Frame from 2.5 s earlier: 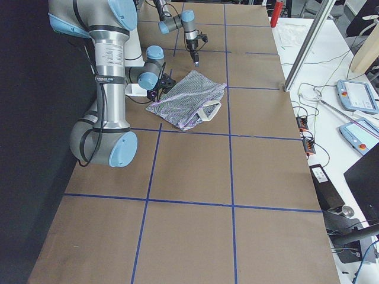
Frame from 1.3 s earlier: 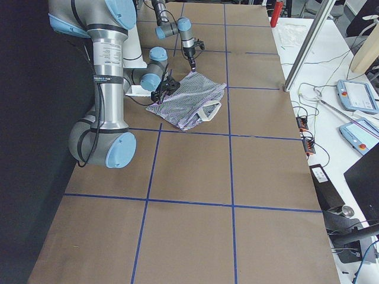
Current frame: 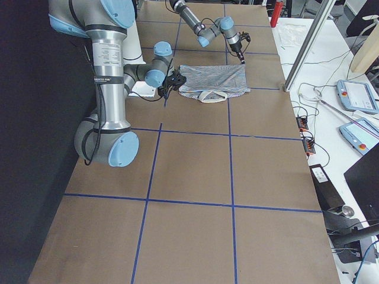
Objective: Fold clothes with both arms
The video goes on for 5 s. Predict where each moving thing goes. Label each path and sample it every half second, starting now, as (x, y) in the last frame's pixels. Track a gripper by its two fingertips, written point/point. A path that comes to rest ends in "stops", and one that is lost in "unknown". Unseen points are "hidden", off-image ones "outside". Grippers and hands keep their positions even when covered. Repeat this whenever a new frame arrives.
robot's left gripper: (243, 64)/(243, 64) (243, 62)/(244, 64) (231, 53)/(232, 54) (230, 52)/(231, 54) (230, 53)/(230, 54) (230, 53)/(230, 54) (230, 52)/(230, 53) (228, 51)/(229, 52) stops
robot's right gripper: (176, 89)/(165, 98) (186, 83)/(177, 93) (190, 78)/(184, 87) (185, 81)/(182, 90) (182, 85)/(181, 93) (182, 94)/(182, 101) (179, 97)/(180, 106) (190, 85)/(190, 93) (195, 85)/(196, 93) (197, 90)/(198, 98) (201, 98)/(202, 106)

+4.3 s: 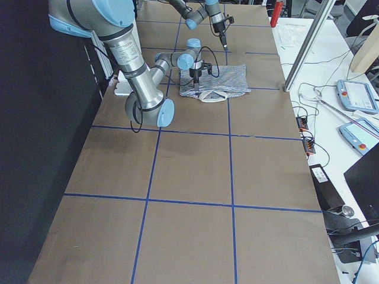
robot's left gripper: (226, 50)/(227, 51) (226, 50)/(227, 51) (226, 50)/(227, 51) (226, 49)/(226, 50) (225, 49)/(226, 49) (225, 49)/(226, 49) (225, 48)/(226, 49) (225, 48)/(226, 49) (223, 46)/(224, 47) (210, 45)/(211, 45) (190, 58)/(193, 59)
robot's right gripper: (197, 88)/(197, 96) (200, 96)/(201, 103) (202, 96)/(203, 104) (199, 86)/(194, 94) (194, 86)/(187, 92) (189, 88)/(182, 94) (187, 89)/(180, 95) (184, 92)/(183, 93) (187, 89)/(186, 90) stops

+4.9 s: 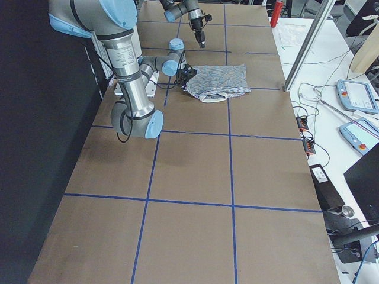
striped shirt with white collar: (215, 82) (215, 82) (215, 82) (210, 83) (205, 84) (203, 85) (206, 85) (211, 85) (216, 85) stops
robot's left gripper: (195, 54)/(197, 55) (184, 63)/(186, 64) (182, 65)/(184, 67) (183, 66)/(183, 67) (181, 65)/(181, 65) (179, 58)/(179, 58) (197, 50)/(197, 50) (205, 55)/(205, 55) (223, 62)/(223, 62) (241, 57)/(242, 59) (231, 56)/(232, 57)
robot's right gripper: (184, 88)/(184, 89) (184, 88)/(184, 89) (184, 87)/(183, 88) (184, 87)/(183, 88) (180, 88)/(179, 88) (171, 84)/(171, 84) (191, 79)/(190, 79) (215, 79)/(214, 79) (230, 84)/(229, 84) (244, 85)/(240, 89) (247, 82)/(238, 90)

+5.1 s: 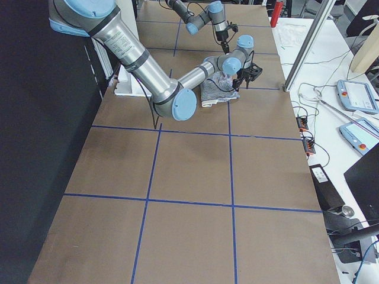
robot's left gripper: (227, 59)/(227, 60) (210, 73)/(210, 73) (205, 74)/(205, 74) (204, 71)/(204, 71) (208, 61)/(208, 61) (213, 67)/(213, 67) (216, 71)/(216, 71) (224, 72)/(224, 72) (244, 68)/(244, 68) (248, 61)/(248, 61) (242, 39)/(242, 39)
robot's right gripper: (246, 82)/(237, 91) (243, 82)/(235, 91) (243, 81)/(234, 91) (242, 82)/(233, 91) (242, 82)/(233, 92) (241, 84)/(232, 93) (240, 84)/(231, 94) (240, 85)/(231, 95) (239, 85)/(230, 94) (239, 86)/(230, 96) (246, 102)/(239, 114)

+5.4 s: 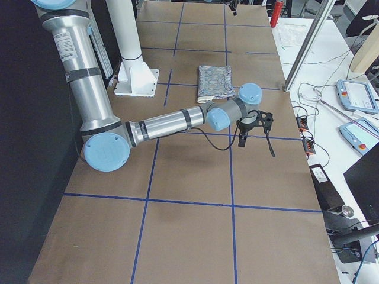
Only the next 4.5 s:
robot's left gripper: (236, 17)/(236, 17) outside outside outside outside/(202, 1) stops
robot's right gripper: (245, 128)/(242, 144) (227, 164)/(228, 183) (210, 173)/(213, 193) (204, 171)/(206, 191) stops

